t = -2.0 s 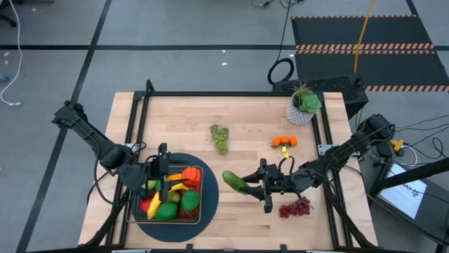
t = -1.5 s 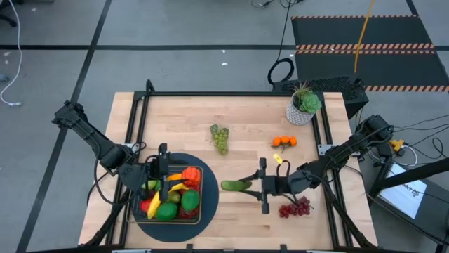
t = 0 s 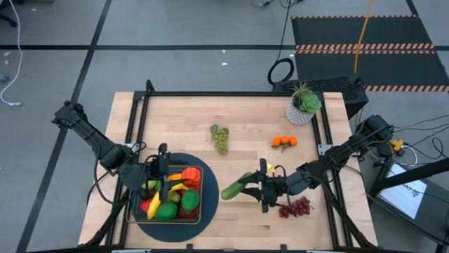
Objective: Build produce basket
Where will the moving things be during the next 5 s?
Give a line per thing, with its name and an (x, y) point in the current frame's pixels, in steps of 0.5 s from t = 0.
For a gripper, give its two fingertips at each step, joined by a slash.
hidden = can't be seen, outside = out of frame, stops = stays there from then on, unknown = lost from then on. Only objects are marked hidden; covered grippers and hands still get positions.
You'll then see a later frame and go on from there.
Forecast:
green cucumber: (236, 186) (236, 186) (236, 185) (236, 186) (207, 190) (192, 193) (180, 195) (178, 193) stops
robot's left gripper: (188, 164)/(189, 179) (188, 164)/(189, 179) (188, 164)/(189, 179) (188, 158)/(190, 174) (182, 148)/(185, 162) (177, 144)/(182, 158) (178, 145)/(183, 158) (178, 145)/(183, 159) (178, 149)/(181, 164) (178, 149)/(182, 163) (180, 145)/(185, 159)
robot's right gripper: (239, 190)/(238, 182) (238, 190)/(238, 182) (238, 189)/(238, 182) (238, 190)/(238, 182) (213, 191)/(212, 182) (187, 204)/(185, 196) (184, 198)/(183, 190) (185, 199)/(182, 186) (209, 203)/(207, 188) (243, 181)/(247, 170) (270, 157)/(278, 154)

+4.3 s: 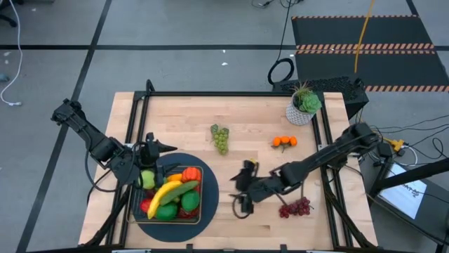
cluster of small oranges: (284, 142) (284, 142) (284, 142) (282, 142) (279, 142) (262, 144) (248, 155) (249, 166) (250, 172) (249, 167) (250, 156)
robot's left gripper: (178, 149)/(182, 163) (180, 147)/(184, 161) (180, 143)/(185, 157) (180, 143)/(185, 157) (180, 143)/(185, 157) (180, 143)/(185, 157) (181, 144)/(186, 158) (186, 146)/(190, 160) (191, 146)/(196, 161) stops
robot's right gripper: (229, 194)/(230, 180) (262, 164)/(269, 159) (275, 155)/(284, 152) (279, 151)/(287, 148) (283, 149)/(284, 148) (267, 147)/(267, 147) (254, 152)/(254, 152) (254, 159)/(254, 159) (254, 162)/(254, 162) (254, 160)/(254, 160) (253, 156)/(253, 155)

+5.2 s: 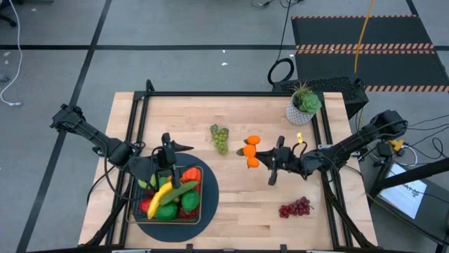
cluster of small oranges: (250, 151) (250, 153) (244, 156) (236, 159) (235, 161) (234, 162) (220, 163) (177, 171) (161, 174) (163, 172) (170, 171)
robot's left gripper: (194, 148)/(198, 163) (214, 156)/(217, 172) (235, 158)/(236, 173) (239, 157)/(240, 172) (239, 160)/(240, 168) (239, 165)/(239, 166) (218, 164)/(218, 165) (174, 172)/(174, 173) (154, 174)/(154, 175) (156, 174)/(156, 180) (152, 176)/(152, 184)
robot's right gripper: (253, 154)/(253, 153) (250, 151)/(250, 151) (241, 162)/(241, 162) (235, 165)/(235, 165) (235, 165)/(235, 164) (236, 169)/(235, 164) (255, 178)/(254, 167) (257, 179)/(256, 167) (256, 175)/(256, 164) stops

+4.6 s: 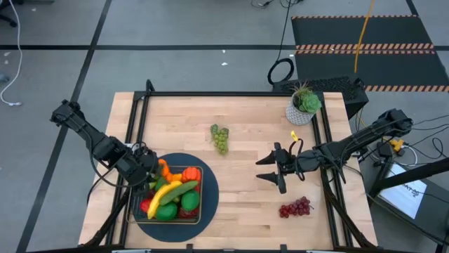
cluster of small oranges: (163, 171) (172, 171) (174, 171) (174, 170) (171, 172) (163, 178) (159, 180) stops
robot's left gripper: (156, 173)/(156, 181) (156, 172)/(156, 179) (166, 159)/(168, 170) (170, 164)/(170, 166) (167, 166)/(167, 166) (155, 176)/(155, 176) (162, 161)/(161, 171) (169, 135)/(172, 141) (171, 138)/(174, 144) (174, 136)/(177, 142) (178, 134)/(181, 141)
robot's right gripper: (256, 175)/(256, 164) (256, 173)/(257, 162) (256, 172)/(257, 161) (256, 172)/(257, 161) (256, 172)/(257, 161) (256, 172)/(257, 161) (255, 167)/(257, 156) (233, 146)/(238, 138) (215, 127)/(219, 121) stops

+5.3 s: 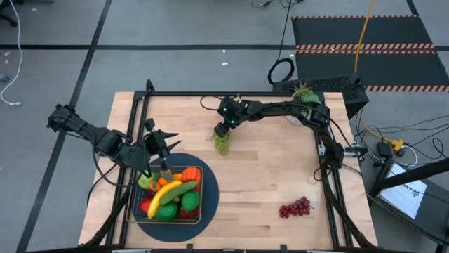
robot's right gripper: (218, 130)/(223, 126) (221, 135)/(222, 134) (217, 131)/(217, 131) (221, 136)/(224, 133) (217, 132)/(221, 127) (216, 137)/(219, 131) (216, 139)/(217, 132) (217, 141)/(216, 134) (217, 141)/(217, 136) (215, 143)/(215, 138) (215, 142)/(215, 142)

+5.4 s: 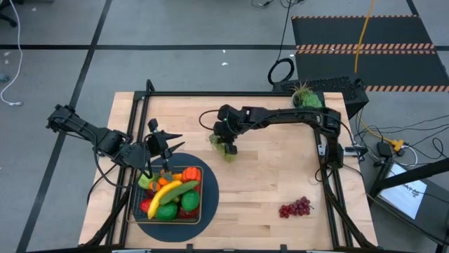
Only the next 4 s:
green grape bunch: (222, 147) (230, 146) (246, 146) (246, 148) (243, 152) (241, 152) (235, 161) (227, 177) (224, 186)
robot's left gripper: (183, 135)/(185, 142) (185, 136)/(187, 142) (194, 140)/(196, 146) (225, 140)/(228, 153) (238, 143)/(239, 151) (240, 148)/(240, 148) (230, 151)/(230, 151) (224, 174)/(224, 174) (222, 181)/(222, 181)
robot's right gripper: (217, 142)/(217, 142) (228, 141)/(228, 140) (246, 142)/(246, 142) (246, 146)/(246, 145) (243, 148)/(243, 147) (243, 148)/(243, 147) (253, 162)/(254, 151) (259, 161)/(259, 150) (259, 161)/(259, 150)

